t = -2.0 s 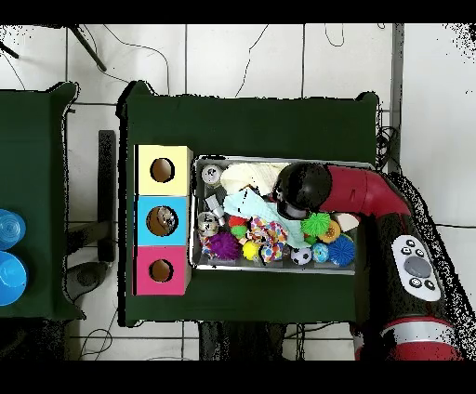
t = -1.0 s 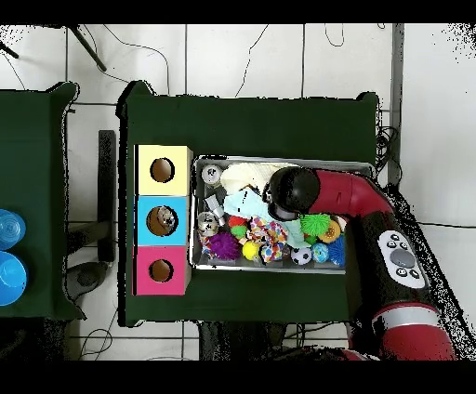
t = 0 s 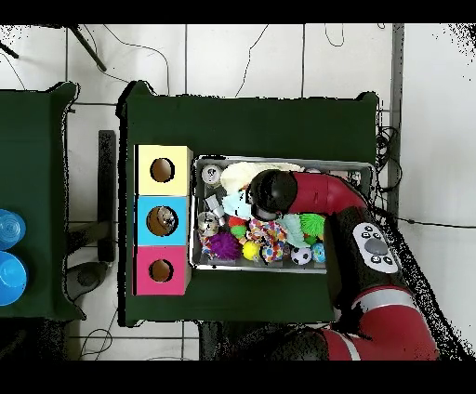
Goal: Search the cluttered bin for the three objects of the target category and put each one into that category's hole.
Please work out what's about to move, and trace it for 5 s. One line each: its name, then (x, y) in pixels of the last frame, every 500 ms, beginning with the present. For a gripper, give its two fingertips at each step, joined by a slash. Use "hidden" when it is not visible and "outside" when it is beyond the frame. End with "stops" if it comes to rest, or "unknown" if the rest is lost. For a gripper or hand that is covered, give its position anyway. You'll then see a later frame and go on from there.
gripper: (258, 197)/(272, 200) (258, 197)/(272, 199) (260, 197)/(269, 199) (263, 198)/(263, 198) (253, 200)/(253, 200) (242, 208)/(242, 208) (247, 204)/(247, 204) (263, 202)/(263, 202) stops

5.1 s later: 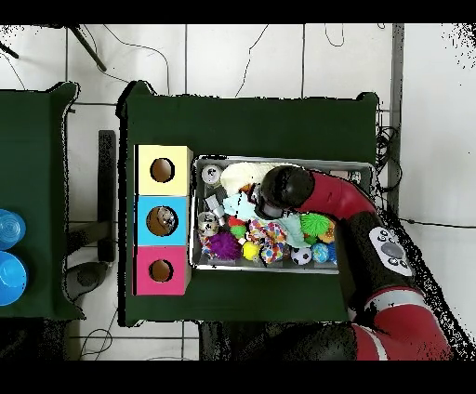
gripper: (263, 202)/(263, 202) (255, 203)/(268, 207) (251, 209)/(265, 213) (244, 208)/(259, 211) (241, 199)/(255, 202) (243, 198)/(256, 201) (249, 206)/(263, 210) (247, 206)/(261, 210) (225, 205)/(239, 207) (232, 206)/(232, 206) (234, 205)/(234, 205)

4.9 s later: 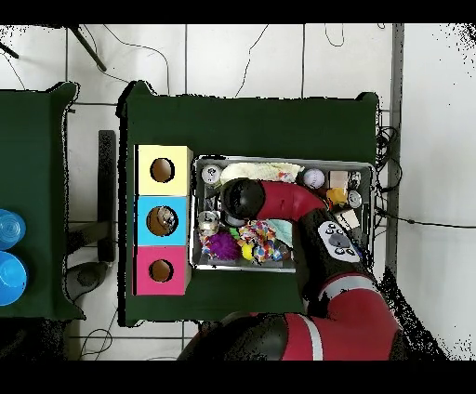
light blue cloth: (266, 215) (266, 215) (266, 214) (265, 215) (267, 214) (282, 211) (306, 209) (315, 210) stops
green spiky ball: hidden hidden hidden (311, 225) (314, 226) (307, 225) (287, 218) stops
gripper: (234, 206)/(234, 206) (232, 206)/(232, 206) (229, 213)/(229, 213) (239, 214)/(239, 214) (267, 212)/(267, 212) (306, 224)/(306, 224) (339, 235)/(339, 235) (357, 229)/(357, 229) (357, 225)/(357, 225) (344, 224)/(344, 224) (340, 219)/(340, 219)

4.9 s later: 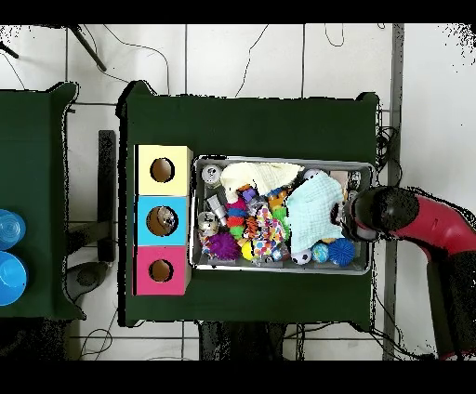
gripper: (340, 218)/(340, 218) (320, 206)/(320, 206) (281, 199)/(281, 199) (247, 201)/(247, 201) (244, 196)/(244, 196) (245, 204)/(245, 204) (238, 213)/(238, 213) (243, 212)/(243, 212) (257, 210)/(257, 210) (264, 207)/(264, 207) (261, 208)/(261, 208)

